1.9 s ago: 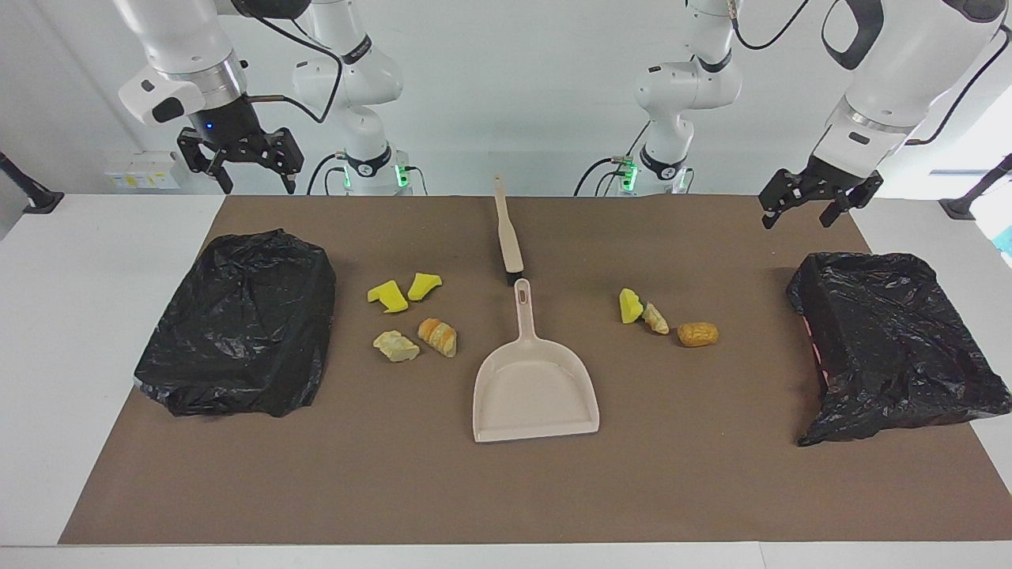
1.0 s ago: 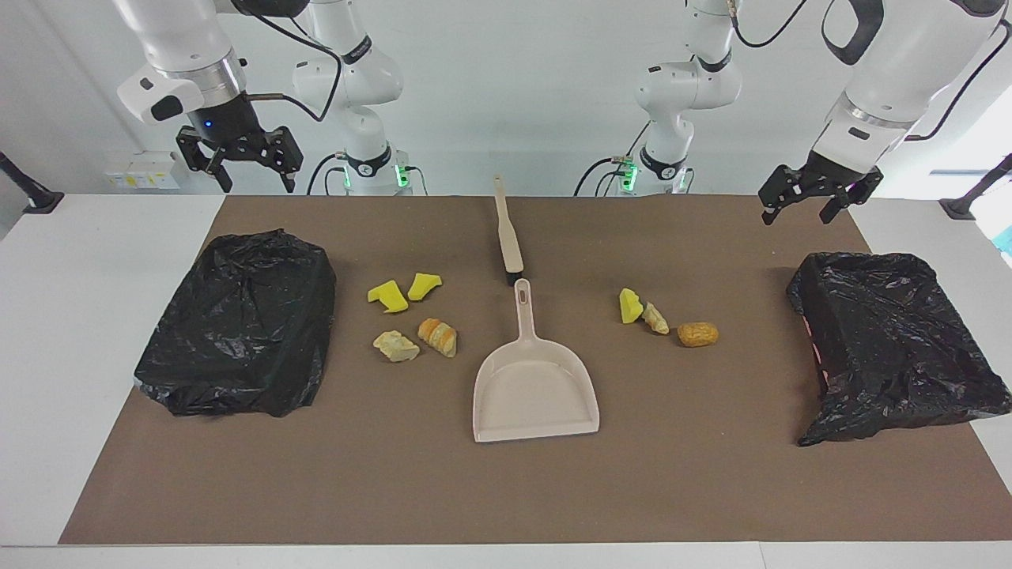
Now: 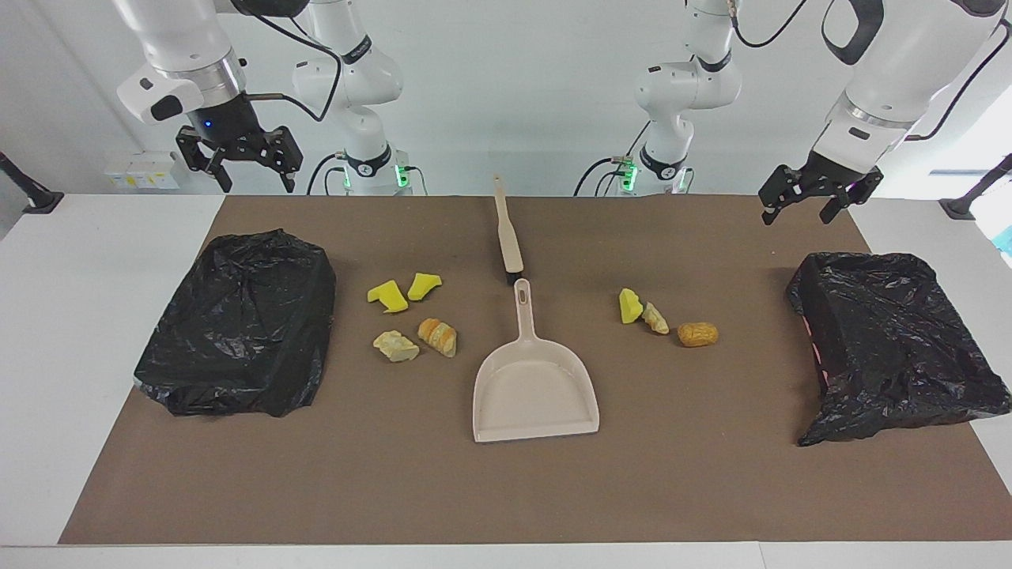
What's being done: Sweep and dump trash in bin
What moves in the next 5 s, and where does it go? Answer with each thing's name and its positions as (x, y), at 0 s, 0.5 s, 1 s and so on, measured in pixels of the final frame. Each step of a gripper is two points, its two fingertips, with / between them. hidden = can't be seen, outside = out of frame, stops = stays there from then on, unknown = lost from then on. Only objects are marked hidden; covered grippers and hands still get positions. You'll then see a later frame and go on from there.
robot's left gripper: (771, 220)/(825, 218) (764, 219)/(818, 218) (679, 206)/(733, 209) (591, 197)/(640, 201) (522, 198)/(565, 201) (492, 213)/(530, 216) (489, 208)/(526, 209) (487, 206)/(521, 206) (486, 204)/(518, 204) (484, 202)/(516, 202) (488, 203)/(510, 203)

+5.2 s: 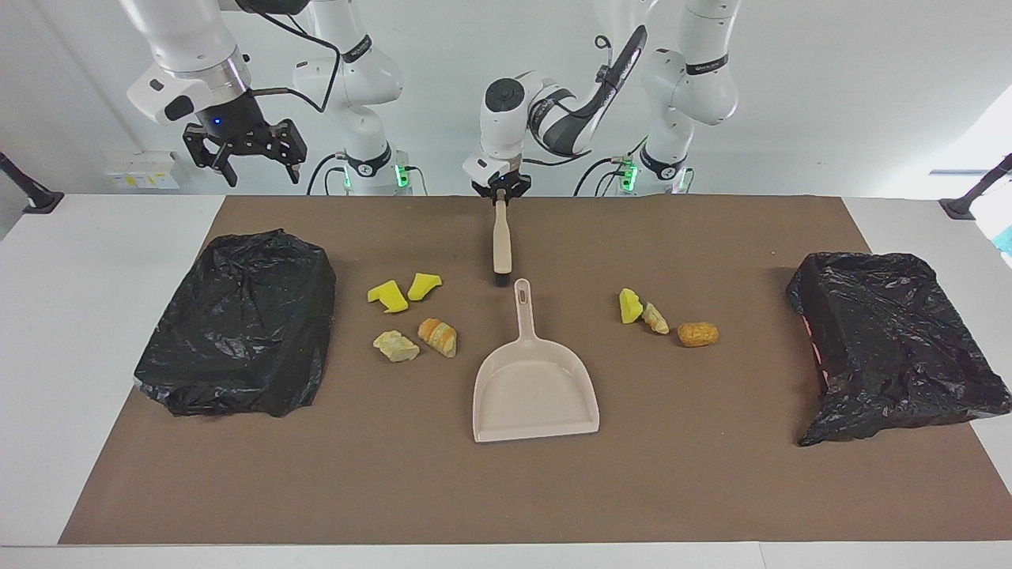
beige hand brush: (501, 240) (520, 242) (580, 267) (649, 300) (719, 321) (752, 324) (729, 317) (701, 312) (681, 308) (683, 305) (671, 298)
beige dustpan: (533, 381) (533, 381) (533, 381) (533, 381) (533, 381) (533, 381) (534, 381) (536, 383) (534, 387) (527, 337) (531, 308)
golden brown bread roll: (697, 333) (697, 333) (697, 333) (697, 333) (697, 333) (697, 333) (691, 333) (675, 334) (661, 337) stops
robot's left gripper: (493, 204)/(504, 204) (509, 205)/(519, 204) (557, 228)/(568, 225) (616, 257)/(628, 254) (688, 276)/(701, 273) (732, 282)/(744, 281) (708, 272)/(720, 271) (686, 268)/(698, 268) (667, 264)/(678, 264) (663, 261)/(674, 260) (652, 256)/(663, 254)
robot's right gripper: (236, 183)/(294, 180) (241, 180)/(299, 177) (257, 180)/(315, 175) (350, 240)/(403, 233) (438, 297)/(485, 291) (500, 304)/(543, 298) (504, 312)/(540, 307) (516, 314)/(530, 312) (489, 323)/(502, 317) (458, 294)/(468, 284) (462, 286)/(467, 274)

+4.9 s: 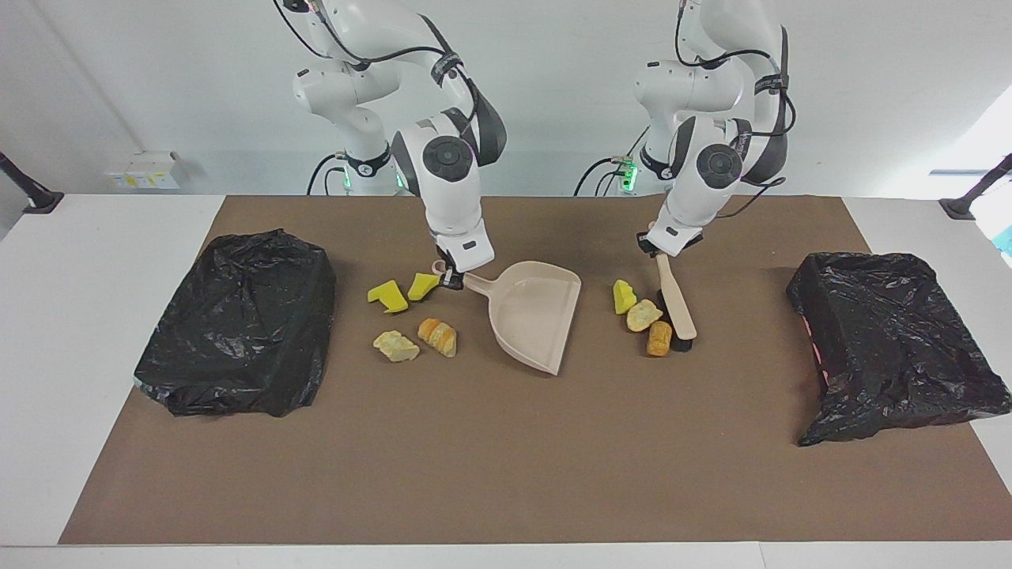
beige hand brush: (674, 299) (655, 294) (595, 281) (587, 286) (612, 304) (616, 312) (600, 303) (641, 315) (634, 311) (591, 288) (555, 260)
beige dustpan: (528, 310) (546, 297) (550, 299) (552, 299) (552, 299) (552, 299) (552, 299) (541, 303) (446, 297) (297, 287) (215, 284)
yellow and green sponge piece: (623, 296) (618, 291) (574, 277) (550, 271) (552, 275) (552, 274) (552, 273) (544, 276) (458, 269) (320, 259) (237, 258)
pale bread piece: (644, 315) (631, 311) (550, 299) (541, 301) (542, 302) (541, 302) (538, 301) (527, 303) (430, 295) (282, 283) (205, 280)
golden brown bread roll: (659, 338) (645, 341) (607, 343) (607, 343) (598, 340) (577, 332) (551, 324) (532, 327) (429, 320) (274, 311) (199, 308)
robot's left gripper: (654, 256)/(665, 255) (636, 254)/(646, 254) (583, 241)/(594, 242) (565, 237)/(576, 239) (630, 270)/(642, 271) (628, 274)/(640, 276) (606, 257)/(617, 261) (640, 271)/(651, 273) (636, 270)/(648, 271) (574, 244)/(585, 244) (540, 216)/(550, 216)
robot's right gripper: (457, 288)/(462, 276) (479, 281)/(483, 269) (485, 281)/(489, 270) (485, 281)/(489, 270) (485, 281)/(489, 270) (485, 281)/(490, 269) (486, 281)/(490, 269) (477, 280)/(482, 269) (380, 256)/(390, 245) (215, 244)/(229, 233) (121, 236)/(135, 225)

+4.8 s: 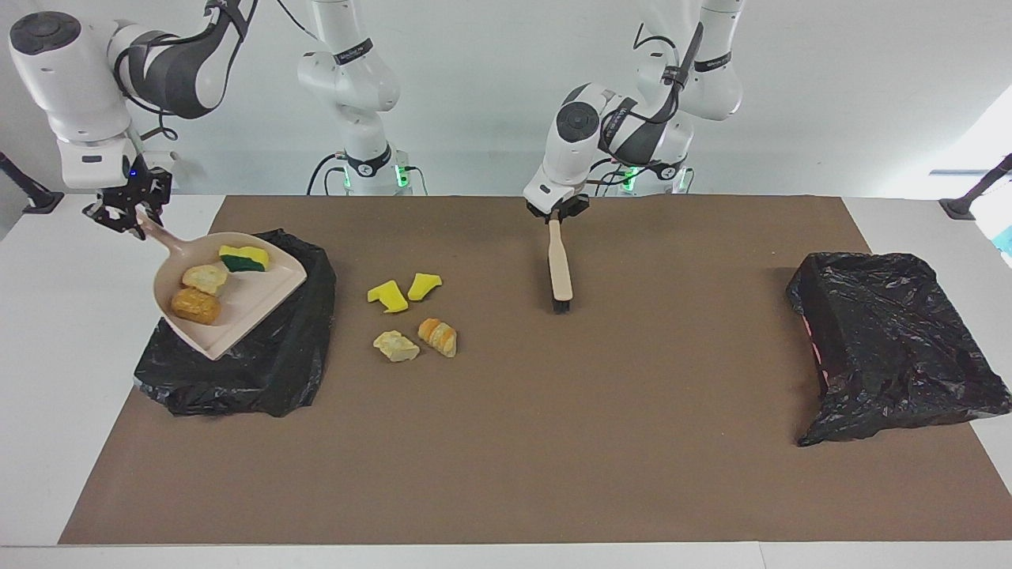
beige dustpan: (221, 283) (207, 284) (199, 278) (204, 259) (232, 240) (362, 258) (481, 316) (546, 363) (564, 386) stops
yellow and green sponge piece: (243, 258) (229, 259) (240, 259) (257, 261) (275, 264) (286, 272) stops
pale bread piece: (204, 278) (206, 281) (251, 273) stops
golden brown bread roll: (195, 305) (204, 311) (247, 306) (259, 321) (258, 340) stops
robot's left gripper: (547, 223)/(558, 223) (536, 219)/(554, 218) (571, 252)/(609, 250) (646, 284)/(688, 282) (727, 259)/(776, 262) (747, 225)/(800, 228) (752, 223)/(805, 225) (749, 224)/(801, 224) (744, 224)/(796, 224) (740, 227)/(793, 227) (727, 235)/(780, 236)
robot's right gripper: (144, 237)/(159, 227) (114, 242)/(126, 230) (105, 244)/(113, 230) (103, 220)/(112, 205) (145, 172)/(157, 158) (306, 181)/(323, 175) (457, 241)/(473, 239) (534, 299)/(549, 298) (549, 316)/(564, 315) (545, 318)/(559, 317) (535, 318)/(562, 316)

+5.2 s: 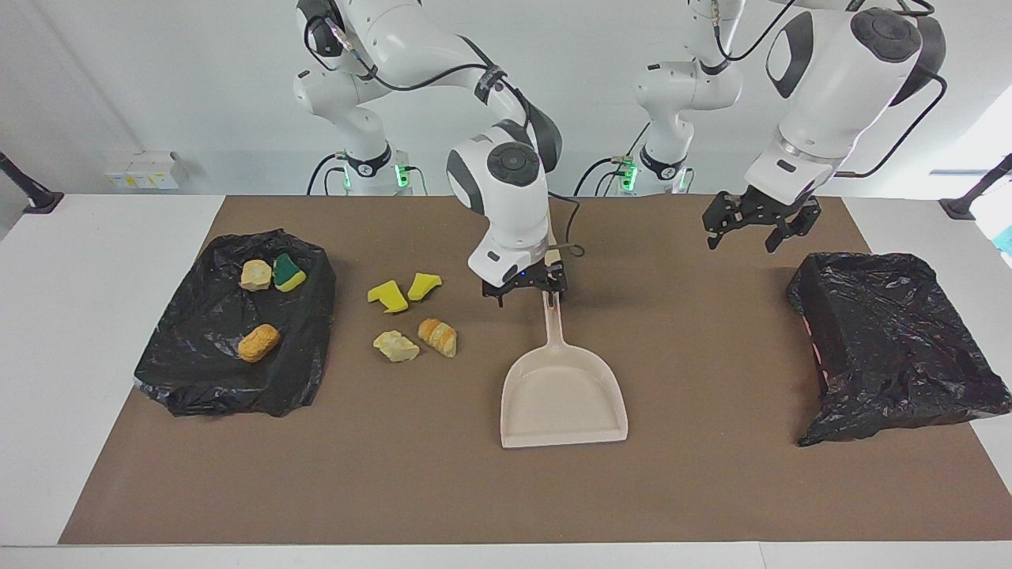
beige hand brush: (552, 254) (552, 254) (552, 254) (552, 254) (552, 254) (553, 254) (559, 251) (558, 250) (527, 238) (436, 253) (377, 312)
beige dustpan: (561, 387) (561, 387) (561, 387) (561, 387) (561, 387) (564, 387) (583, 401) (615, 413) (615, 403) (599, 378) (575, 346)
robot's left gripper: (716, 245)/(769, 247) (658, 287)/(709, 290) (575, 311)/(621, 316) (543, 312)/(588, 315) (532, 318)/(574, 320) (547, 319)/(562, 320) (568, 328)/(584, 328) (616, 338)/(632, 340) (647, 332)/(661, 339) (657, 326)/(667, 338) (637, 306)/(644, 317)
robot's right gripper: (505, 305)/(548, 302) (486, 210)/(531, 205) (507, 193)/(548, 184) (521, 209)/(558, 199) (527, 216)/(563, 207) (528, 219)/(561, 209) (540, 219)/(550, 216) (538, 214)/(549, 211) (507, 196)/(519, 194) (428, 199)/(441, 200) (369, 268)/(382, 269)

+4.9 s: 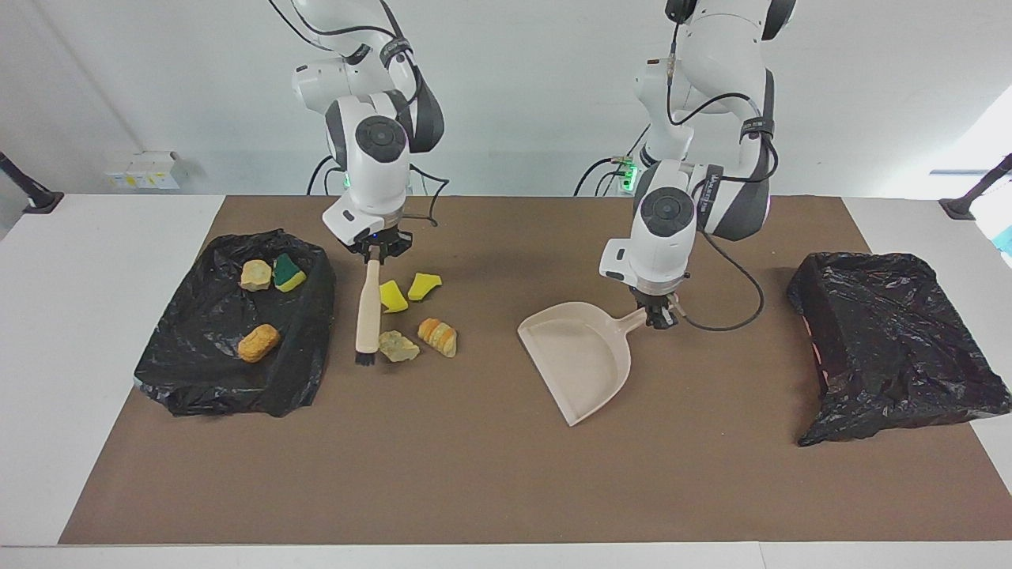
beige hand brush: (368, 311) (400, 315) (459, 305) (474, 294) (407, 260) (387, 264) (432, 267) (471, 262) (475, 242) (451, 244) (448, 245)
beige dustpan: (584, 354) (553, 326) (542, 316) (537, 313) (535, 305) (533, 298) (532, 294) (531, 291) (531, 291) (537, 300) (566, 319)
yellow notched sponge piece: (387, 296) (387, 291) (408, 305) (408, 305) (408, 305) (408, 305) (449, 297) (492, 301) (499, 301) (508, 310) (536, 328)
yellow and green sponge piece: (424, 284) (427, 281) (428, 278) (428, 278) (428, 278) (428, 278) (454, 267) (487, 266) (508, 260) (515, 269) (540, 285)
pale bread piece: (395, 346) (411, 340) (471, 329) (517, 325) (525, 316) (522, 309) (520, 306) (520, 301) (524, 300) (534, 311) (564, 331)
striped croissant: (438, 337) (443, 335) (493, 318) (529, 304) (537, 294) (535, 287) (533, 283) (533, 280) (533, 278) (540, 288) (567, 307)
robot's left gripper: (644, 312)/(652, 323) (617, 294)/(623, 306) (604, 284)/(610, 296) (597, 287)/(602, 298) (600, 284)/(604, 296) (596, 276)/(600, 287) (595, 272)/(598, 283) (594, 270)/(597, 281) (593, 271)/(597, 282) (599, 278)/(603, 289) (631, 300)/(637, 311)
robot's right gripper: (369, 259)/(381, 260) (393, 269)/(405, 270) (454, 266)/(466, 265) (487, 251)/(499, 250) (406, 209)/(418, 210) (384, 218)/(396, 219) (433, 225)/(444, 225) (476, 220)/(487, 220) (482, 193)/(494, 193) (440, 200)/(452, 199) (440, 202)/(452, 202)

